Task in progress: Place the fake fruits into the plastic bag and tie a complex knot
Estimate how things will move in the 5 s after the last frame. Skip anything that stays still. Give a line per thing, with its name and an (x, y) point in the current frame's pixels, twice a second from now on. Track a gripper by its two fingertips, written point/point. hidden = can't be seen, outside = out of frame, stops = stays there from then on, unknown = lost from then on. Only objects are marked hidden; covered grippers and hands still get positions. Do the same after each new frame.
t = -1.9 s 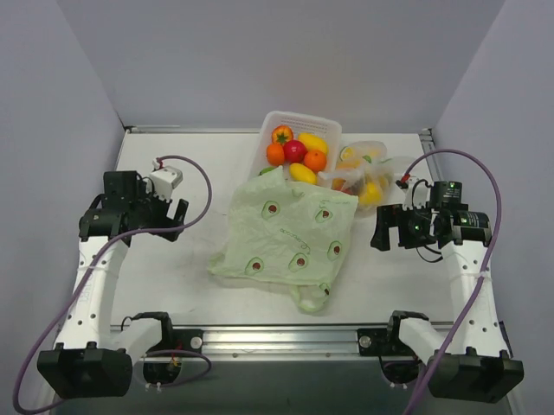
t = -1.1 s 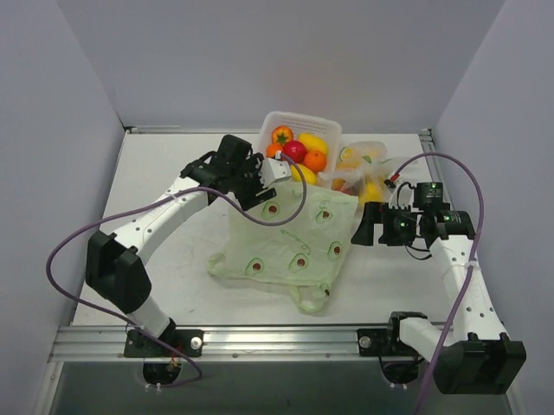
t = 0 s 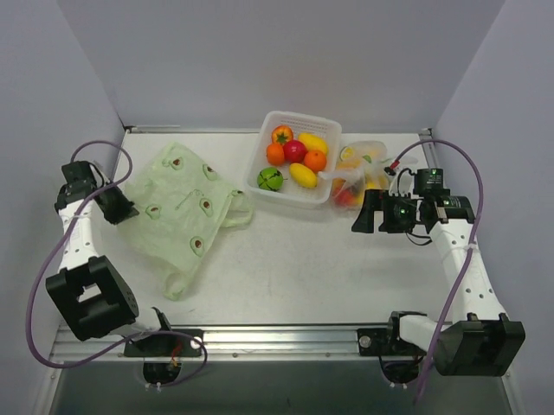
green avocado-print plastic bag: (179, 213) (179, 217) (179, 217) (179, 217) (163, 193) (189, 177) (205, 187) stops
white plastic basket: (294, 158) (294, 158) (294, 158) (294, 158) (294, 158) (294, 158) (294, 158) (294, 158) (309, 177) (306, 209) (306, 213)
small green watermelon: (270, 179) (270, 179) (270, 179) (270, 179) (270, 179) (270, 179) (270, 179) (270, 179) (283, 196) (281, 235) (281, 245)
yellow mango: (303, 175) (303, 175) (303, 175) (303, 175) (303, 175) (303, 175) (303, 175) hidden (319, 199) (311, 224) (310, 235)
yellow mango: (313, 144) (313, 144) (313, 144) (313, 144) (313, 144) (313, 144) (313, 144) (313, 144) (328, 165) (315, 185) (311, 188)
orange: (315, 160) (315, 160) (315, 160) (315, 160) (315, 160) (315, 160) hidden (315, 160) (330, 180) (322, 203) (321, 206)
orange: (276, 154) (276, 154) (276, 154) (276, 154) (276, 154) (276, 154) (276, 154) (276, 154) (289, 173) (280, 210) (278, 221)
red apple: (294, 151) (294, 151) (294, 151) (294, 151) (294, 151) (294, 151) (294, 151) (294, 151) (309, 170) (298, 198) (294, 205)
red-orange tomato: (282, 136) (282, 136) (282, 136) (282, 136) (282, 136) (282, 136) (282, 136) (282, 136) (299, 154) (284, 183) (280, 187)
knotted clear bag of fruit: (362, 176) (362, 176) (362, 176) (362, 176) (362, 176) (362, 176) (362, 176) (363, 176) (381, 183) stops
robot's left gripper: (137, 211)/(137, 211) (135, 200)/(165, 198) (194, 222)/(214, 245) (198, 232)/(214, 254) (188, 209)/(188, 209) (166, 147)/(166, 147) (168, 168)/(168, 168) (167, 167)/(167, 167) (166, 164)/(166, 164) (170, 170)/(170, 170) (172, 172)/(172, 172)
robot's right gripper: (353, 228)/(379, 228) (348, 223)/(377, 221) (352, 219)/(383, 217) (355, 221)/(386, 218) (355, 223)/(387, 219) (345, 222)/(374, 215) (310, 206)/(331, 182) (293, 204)/(301, 186) (307, 219)/(309, 215) (320, 263)/(320, 254) (292, 225)/(309, 203)

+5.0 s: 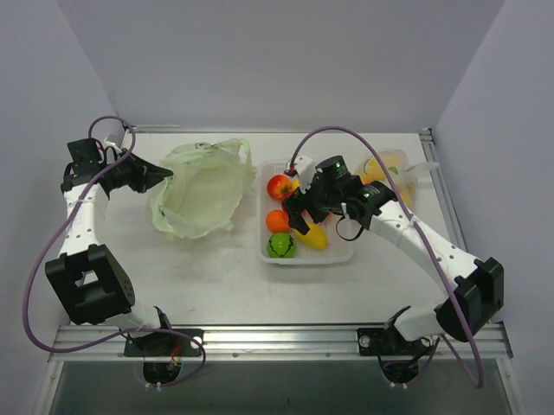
green avocado-print plastic bag: (201, 188) (201, 188) (200, 188) (199, 188) (199, 189) (199, 190) (200, 190) (202, 190) (203, 190) (203, 189) (209, 195)
small green watermelon: (281, 246) (281, 246) (284, 246) (286, 246) (288, 225) (234, 211) (223, 209) (214, 208) (211, 207) (218, 205) (222, 211)
robot's left gripper: (172, 172)/(172, 172) (172, 171)/(172, 171) (171, 172)/(171, 172) (172, 174)/(172, 174) (172, 175)/(172, 175) (176, 180)/(176, 180) (178, 180)/(178, 180) (179, 179)/(179, 179) (179, 180)/(179, 180) (176, 177)/(176, 177) (177, 193)/(177, 193)
robot's right gripper: (290, 225)/(308, 204) (269, 237)/(295, 224) (269, 245)/(295, 235) (270, 251)/(295, 242) (273, 228)/(295, 217) (220, 217)/(235, 189) (197, 209)/(214, 183) (220, 233)/(222, 202) (223, 239)/(220, 219) (236, 220)/(235, 218) (248, 219)/(248, 216)

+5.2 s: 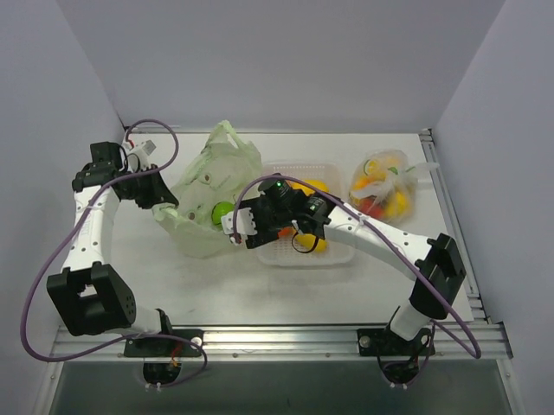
small green watermelon: (223, 214) (223, 213) (222, 212) (222, 212) (222, 212) (222, 212) (221, 211) (217, 207) (213, 203) stops
yellow mango: (311, 237) (311, 237) (311, 237) (310, 238) (296, 218) (257, 177) (222, 194) (222, 212) (222, 230) stops
robot's left gripper: (177, 202)/(178, 202) (177, 204)/(180, 203) (176, 203)/(178, 202) (175, 203)/(178, 202) (178, 202)/(179, 201) (183, 199)/(183, 199) (185, 199)/(185, 199) stops
robot's right gripper: (253, 233)/(248, 214) (290, 221)/(304, 194) (303, 240)/(322, 224) (304, 244)/(318, 231) (305, 233)/(320, 221) (255, 189)/(267, 170) (220, 202)/(235, 181) (269, 207)/(289, 180) (308, 219)/(328, 199) (314, 220)/(332, 198) (316, 223)/(331, 208)

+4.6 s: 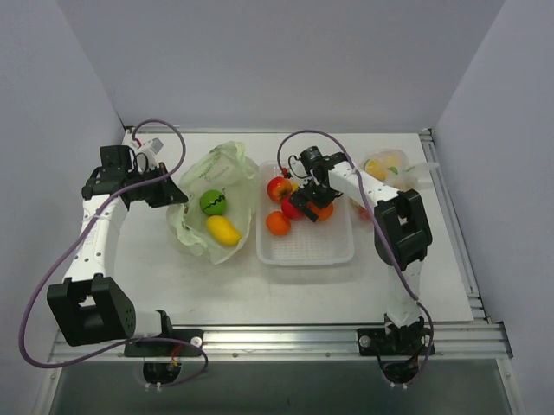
orange: (321, 208) (309, 211) (248, 209) (230, 196) (227, 188) (225, 187) (225, 187) (225, 188) hidden (223, 187) (223, 187)
orange: (278, 223) (278, 223) (278, 223) (278, 223) (278, 223) (278, 223) (285, 223) (260, 220) (238, 209) (238, 202) (241, 201)
robot's right gripper: (313, 221)/(331, 200) (313, 217)/(328, 201) (236, 228)/(244, 203) (224, 203)/(243, 177) (262, 239)/(275, 215) (274, 232)/(292, 217) (275, 234)/(289, 223) (271, 235)/(282, 218) (221, 210)/(233, 191) (240, 233)/(253, 205) (287, 225)/(307, 205)

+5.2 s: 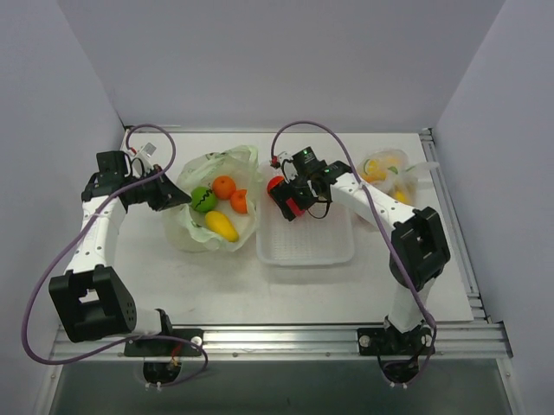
red apple: (293, 207) (293, 206) (293, 207) (294, 208) (299, 214) (252, 213) (229, 206) (227, 213) stops
robot's right gripper: (285, 217)/(307, 199) (281, 212)/(304, 196) (290, 228)/(313, 211) (278, 213)/(301, 197) (288, 225)/(308, 212) (252, 237)/(265, 212) (216, 208)/(235, 186) (235, 227)/(254, 200) (279, 198)/(303, 184) (272, 183)/(298, 176) (268, 191)/(292, 186)

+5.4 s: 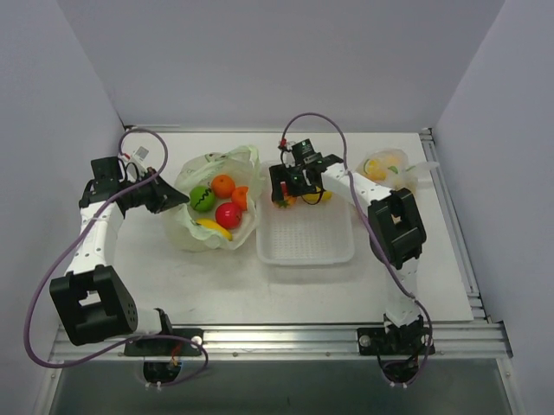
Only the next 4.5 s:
white plastic basket: (306, 213) (306, 213) (306, 213) (306, 213) (305, 211) (305, 206) (309, 192) (315, 176) (318, 171) (318, 171)
yellow mango: (314, 192) hidden hidden hidden hidden (313, 188) hidden hidden (329, 159) (329, 159)
red apple: (228, 215) (228, 215) (228, 215) (228, 215) (230, 217) (236, 222) stops
red-orange tomato: (284, 195) (259, 206) (220, 214) (218, 199) (218, 193) (219, 204) stops
robot's right gripper: (274, 201)/(294, 196) (278, 210)/(294, 199) (214, 219)/(228, 197) (225, 190)/(248, 171) (266, 246)/(276, 214) (308, 271)/(313, 245) (305, 230)/(307, 223) (304, 217)/(312, 193) (269, 165)/(285, 145) (259, 156)/(262, 154)

